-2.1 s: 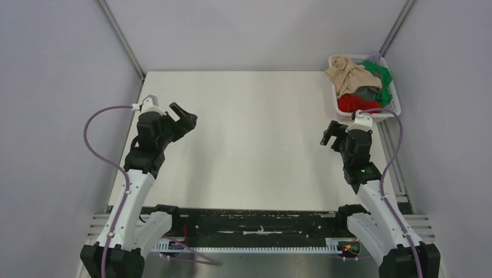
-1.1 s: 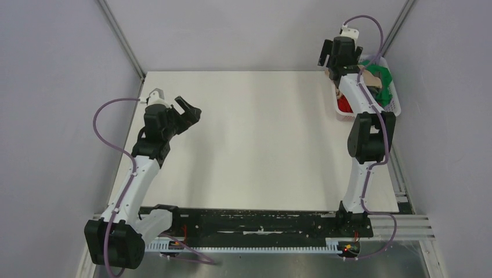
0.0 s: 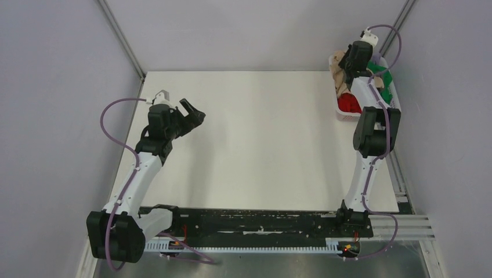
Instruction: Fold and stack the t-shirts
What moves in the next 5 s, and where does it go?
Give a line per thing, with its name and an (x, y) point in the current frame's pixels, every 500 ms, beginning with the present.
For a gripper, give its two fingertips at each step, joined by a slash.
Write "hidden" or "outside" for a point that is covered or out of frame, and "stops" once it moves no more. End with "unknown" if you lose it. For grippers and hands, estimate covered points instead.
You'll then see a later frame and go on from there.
tan t-shirt: (353, 75) (328, 46) (262, 94) (233, 129) (241, 139) (250, 149) (254, 153) (254, 153) (254, 153) (253, 152) (254, 134)
robot's left gripper: (187, 124)/(204, 114) (188, 125)/(204, 115) (178, 131)/(194, 119) (179, 137)/(195, 124) (200, 160)/(217, 150) (206, 163)/(223, 153) (218, 157)/(235, 149) (221, 155)/(231, 152) (221, 152)/(221, 152) (218, 148)/(218, 148) (205, 98)/(205, 98)
robot's right gripper: (347, 57)/(347, 58) (317, 13)/(317, 13) (246, 30)/(247, 30) (289, 101)/(291, 100) (316, 135)/(339, 139) (318, 140)/(341, 143) (318, 140)/(341, 142) (317, 141)/(340, 143) (312, 140)/(330, 140) (315, 139)/(317, 139) (324, 102)/(324, 102)

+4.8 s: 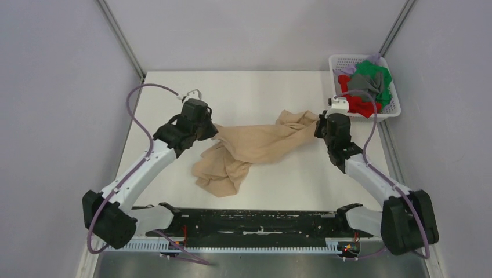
tan t-shirt: (251, 149) (259, 111) (253, 101) (244, 89) (244, 96) (248, 117) (250, 139) (250, 141) (251, 136) (243, 137) (240, 137)
robot's left gripper: (215, 129)/(215, 129) (170, 63)/(170, 63) (149, 37)/(149, 37) (168, 10)/(168, 10) (153, 41)/(153, 41) (184, 166)/(190, 161) (182, 157)/(198, 143) (212, 125)/(228, 115) (214, 137)/(230, 128) (244, 170)/(261, 166) (223, 152)/(242, 146)
robot's right gripper: (318, 122)/(319, 122) (353, 72)/(353, 72) (369, 29)/(370, 29) (323, 6)/(323, 6) (333, 34)/(334, 34) (315, 144)/(317, 144) (317, 146)/(340, 147) (301, 149)/(321, 149) (291, 129)/(311, 129) (256, 98)/(273, 94) (273, 94)/(293, 89)

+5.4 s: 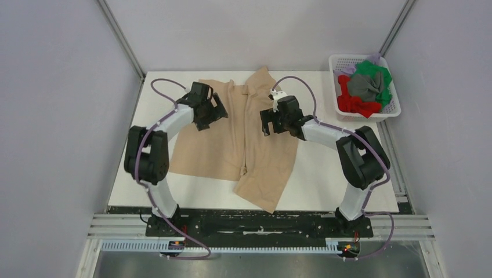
tan t-shirt: (238, 137) (238, 137) (242, 135) (248, 133) stops
robot's left gripper: (210, 126)/(227, 117) (208, 121)/(224, 112) (194, 127)/(209, 117) (195, 128)/(211, 118) (190, 148)/(207, 136) (193, 146)/(209, 134) (187, 140)/(204, 129) (164, 176)/(176, 159) (166, 172)/(173, 161) (169, 165)/(172, 159) (171, 161)/(171, 161)
robot's right gripper: (264, 128)/(282, 122) (263, 126)/(281, 121) (289, 114)/(307, 113) (293, 116)/(312, 114) (286, 148)/(306, 143) (288, 160)/(308, 155) (290, 158)/(311, 154) (296, 153)/(317, 150) stops

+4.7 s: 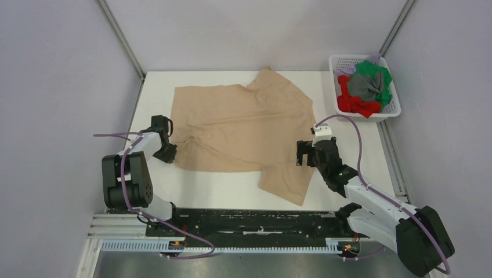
tan t-shirt: (248, 131) (248, 132) (249, 133) (249, 134) (248, 143) (247, 139) (243, 128) (244, 125) (244, 125) (245, 126) (247, 131)
robot's left gripper: (171, 162)/(172, 160) (171, 166)/(171, 166) (171, 168)/(171, 168) (170, 169)/(170, 169) (164, 180)/(164, 179) (167, 169)/(167, 169) (167, 153)/(167, 153) (169, 141)/(169, 140) (159, 140)/(167, 122) (183, 138)/(194, 122) (188, 149)/(199, 133)
robot's right gripper: (297, 152)/(319, 150) (292, 161)/(313, 155) (283, 202)/(295, 189) (289, 197)/(290, 195) (295, 214)/(295, 214) (285, 181)/(286, 181) (288, 146)/(289, 146) (285, 126)/(286, 126) (276, 108)/(296, 103) (278, 133)/(297, 129) (289, 152)/(309, 149)

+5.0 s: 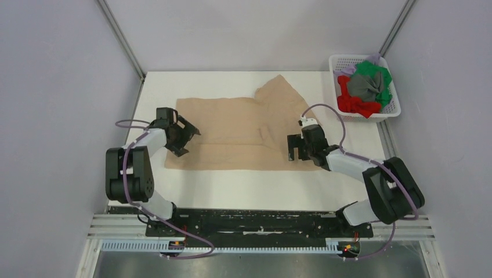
tan t-shirt: (247, 131) (250, 142) (251, 151) (252, 154) stops
robot's left gripper: (188, 151)/(200, 135) (190, 164)/(202, 148) (187, 172)/(200, 155) (179, 160)/(192, 143) (173, 118)/(187, 104) (178, 121)/(190, 113) (188, 118)/(189, 117) stops
robot's right gripper: (290, 154)/(310, 151) (297, 168)/(318, 167) (298, 173)/(319, 175) (300, 175)/(321, 176) (283, 113)/(305, 113) (271, 93)/(291, 92) (264, 86)/(283, 82) (271, 88)/(289, 85) (272, 95)/(289, 91) (280, 101)/(295, 97) (285, 101)/(285, 101)

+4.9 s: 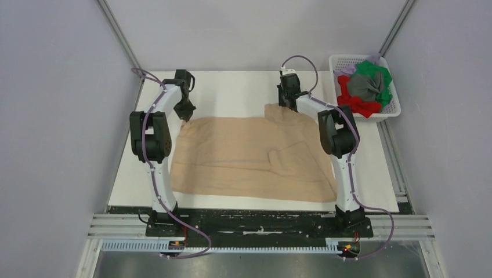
tan t-shirt: (253, 157) (253, 158) (252, 162) (252, 167) (252, 170) stops
robot's left gripper: (187, 120)/(187, 120) (186, 123)/(186, 123) (183, 129)/(183, 129) (178, 132)/(178, 132) (175, 143)/(175, 143) (163, 161)/(180, 147) (182, 147)/(197, 132) (186, 159)/(201, 146) (185, 159)/(200, 146) (181, 158)/(198, 145) (185, 156)/(201, 143)
robot's right gripper: (284, 101)/(285, 101) (293, 108)/(293, 108) (296, 125)/(296, 125) (302, 132)/(303, 132) (302, 154)/(303, 154) (292, 193)/(304, 186) (282, 174)/(300, 164) (282, 185)/(299, 175) (280, 208)/(290, 193) (284, 194)/(299, 181) (284, 185)/(302, 179)

